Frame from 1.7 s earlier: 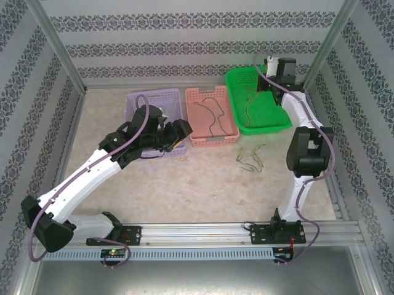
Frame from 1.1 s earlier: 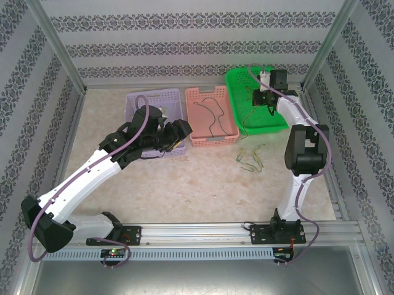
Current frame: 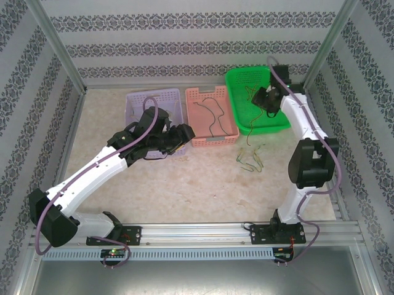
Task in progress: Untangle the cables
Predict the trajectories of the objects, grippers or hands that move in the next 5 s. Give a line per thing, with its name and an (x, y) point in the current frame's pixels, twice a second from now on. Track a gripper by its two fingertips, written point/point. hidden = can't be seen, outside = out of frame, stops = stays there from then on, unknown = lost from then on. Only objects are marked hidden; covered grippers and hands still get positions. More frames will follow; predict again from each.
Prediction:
orange cable: (256, 106) (256, 107) (256, 106) (259, 98) stops
yellow-green cable: (244, 161) (244, 161) (244, 161) (244, 161) (244, 161) (244, 161) (244, 161) (243, 161) (242, 156) (232, 146) (219, 144)
yellow-green cable: (257, 158) (257, 158) (257, 158) (257, 158) (257, 158) (257, 158) (257, 158) (258, 159) (262, 161) (267, 162) (267, 162)
robot's left gripper: (184, 143)/(194, 136) (185, 144)/(194, 138) (188, 145)/(198, 140) (191, 144)/(201, 139) (191, 144)/(200, 139) (191, 143)/(201, 138) (190, 154)/(200, 151) (191, 155)/(200, 152) (191, 155)/(200, 152) (198, 148)/(207, 142) (203, 145)/(212, 138)
robot's right gripper: (256, 102)/(263, 106) (249, 125)/(254, 126) (253, 126)/(253, 126) (261, 107)/(261, 108) (256, 110)/(257, 111) (265, 107)/(272, 110) (248, 160)/(255, 162) (242, 165)/(250, 163) (243, 159)/(244, 159) (226, 142)/(226, 142) (214, 142)/(214, 142)

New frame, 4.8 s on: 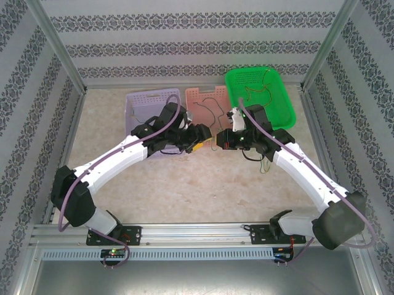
yellow-green cable: (220, 143) (219, 144) (218, 144) (216, 146) (214, 148) (213, 147) (208, 157) (208, 162) (209, 163) (209, 159) (209, 148)
robot's left gripper: (203, 144)/(212, 137) (204, 145)/(213, 138) (208, 147)/(212, 145) (208, 145)/(208, 145) (199, 139)/(199, 139) (196, 143)/(196, 143) (194, 147)/(194, 147) (194, 151)/(194, 151) (198, 153)/(198, 153) (201, 159)/(201, 159) (197, 161)/(197, 161)
robot's right gripper: (216, 141)/(216, 141) (214, 143)/(214, 143) (215, 142)/(215, 142) (214, 140)/(215, 140) (215, 147)/(220, 151) (236, 133)/(244, 138) (225, 149)/(233, 151) (214, 155)/(222, 157) (214, 157)/(221, 160) (228, 145)/(228, 145) (249, 126)/(249, 126)

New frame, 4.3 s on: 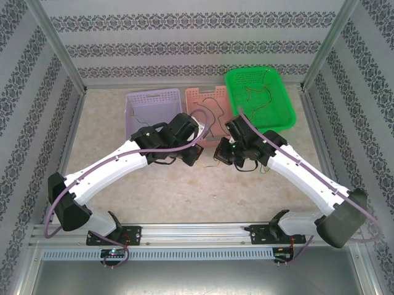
yellow-green cable: (209, 163) (209, 152) (209, 141) (204, 133) (204, 129) (196, 138) (195, 141) (198, 135) (194, 130) (190, 127) (185, 143)
robot's left gripper: (198, 153)/(198, 153) (202, 167)/(202, 167) (177, 146)/(177, 146) (173, 149)/(181, 150) (169, 109)/(175, 93) (195, 132)/(196, 114) (200, 132)/(200, 115) (196, 126)/(196, 125) (198, 123)/(199, 123) (165, 116)/(175, 109) (177, 137)/(188, 124)
robot's right gripper: (217, 157)/(217, 157) (245, 128)/(245, 128) (242, 133)/(242, 133) (237, 117)/(237, 117) (225, 111)/(225, 111) (206, 124)/(207, 124) (205, 129)/(206, 129) (202, 137)/(202, 137) (194, 147)/(194, 147) (200, 136)/(200, 136) (192, 146)/(192, 146)

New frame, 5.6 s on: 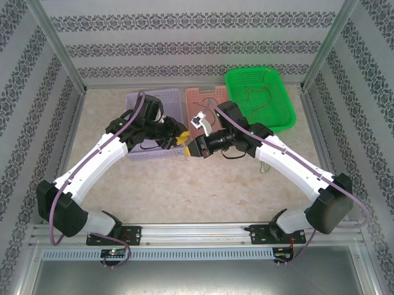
yellow-green cable: (182, 147) (182, 143) (184, 136) (184, 134) (184, 134) (183, 138) (179, 141) (171, 131) (166, 129) (164, 130) (162, 130)
robot's left gripper: (187, 137)/(189, 134) (186, 130)/(187, 130) (179, 123)/(179, 123) (178, 121)/(178, 121) (176, 120)/(176, 120) (187, 118)/(187, 118) (183, 130)/(183, 130) (173, 113)/(173, 113) (171, 107)/(171, 107) (165, 129)/(171, 130) (162, 107)/(177, 108)
robot's right gripper: (185, 152)/(186, 152) (184, 147)/(186, 147) (192, 153)/(198, 149) (182, 135)/(186, 134) (181, 133)/(181, 133) (182, 146)/(182, 146) (179, 161)/(179, 161) (190, 159)/(194, 158) (206, 141)/(210, 141) (214, 144)/(220, 144) (245, 141)/(252, 144)

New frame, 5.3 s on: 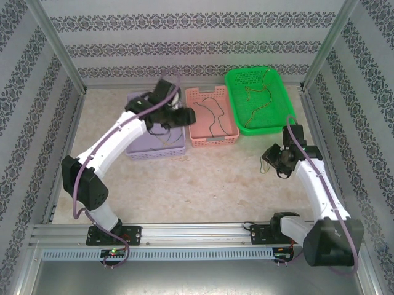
yellow-green cable: (267, 162) (267, 163) (265, 160) (250, 154) (235, 149) (229, 146) (225, 145) (216, 142) (199, 139) (184, 136) (180, 133)
robot's left gripper: (179, 122)/(192, 120) (202, 150)/(214, 149) (203, 150)/(214, 148) (215, 137)/(228, 133) (214, 146)/(226, 142) (214, 147)/(223, 144) (214, 144)/(217, 143) (201, 136)/(201, 136) (181, 99)/(181, 99) (175, 85)/(175, 85) (169, 86)/(169, 86)
robot's right gripper: (266, 158)/(273, 164) (268, 161)/(275, 168) (269, 161)/(269, 161) (247, 150)/(247, 150) (234, 145)/(235, 146) (232, 142)/(233, 142) (232, 143)/(232, 143) (231, 145)/(231, 145) (214, 161)/(214, 161) (190, 174)/(190, 174) (186, 175)/(186, 175)

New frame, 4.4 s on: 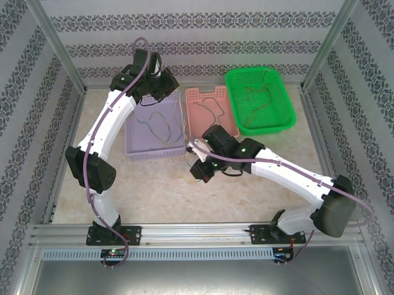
yellow-green cable: (185, 136) (180, 134) (177, 132) (194, 112) (196, 111) (201, 111) (213, 100) (227, 89) (228, 92) (230, 97) (234, 96)
robot's left gripper: (176, 85)/(176, 85) (169, 85)/(169, 85) (166, 85)/(166, 85) (179, 69)/(179, 69) (185, 65)/(185, 65) (191, 69)/(191, 69) (170, 78)/(181, 67) (195, 122)/(205, 113) (199, 121)/(199, 121) (175, 134)/(176, 133) (170, 135)/(175, 125)
robot's right gripper: (192, 174)/(192, 174) (187, 173)/(187, 173) (186, 174)/(186, 174) (207, 139)/(219, 133) (195, 116)/(210, 111) (192, 115)/(198, 114) (213, 94)/(214, 94) (222, 84)/(222, 84) (222, 85)/(222, 85) (237, 86)/(237, 87) (244, 79)/(244, 79)

